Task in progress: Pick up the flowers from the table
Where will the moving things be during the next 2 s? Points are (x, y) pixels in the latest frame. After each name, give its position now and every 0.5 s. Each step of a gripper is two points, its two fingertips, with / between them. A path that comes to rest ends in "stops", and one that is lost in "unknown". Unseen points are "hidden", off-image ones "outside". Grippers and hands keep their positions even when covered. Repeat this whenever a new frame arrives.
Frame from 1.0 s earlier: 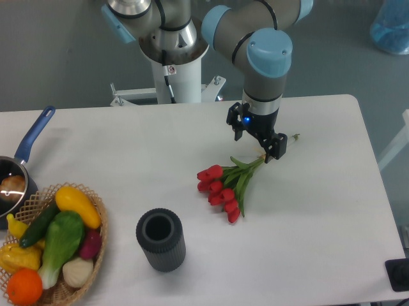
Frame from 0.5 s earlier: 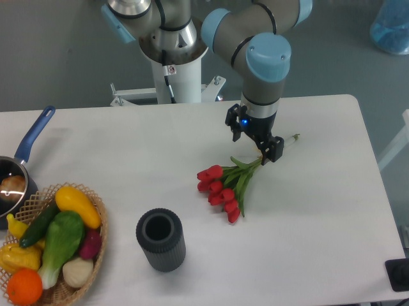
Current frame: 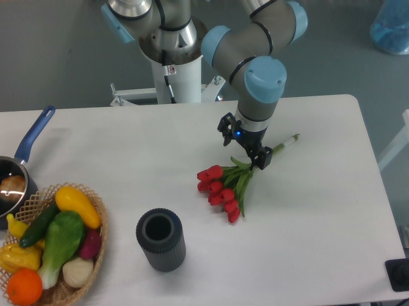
bunch of red tulips: (234, 181) (234, 181) (234, 181) (231, 181) (245, 175)
gripper: (251, 168)/(227, 145) (251, 177)/(228, 154) (250, 184)/(227, 162) (233, 179)/(231, 178) (244, 174)/(244, 174)

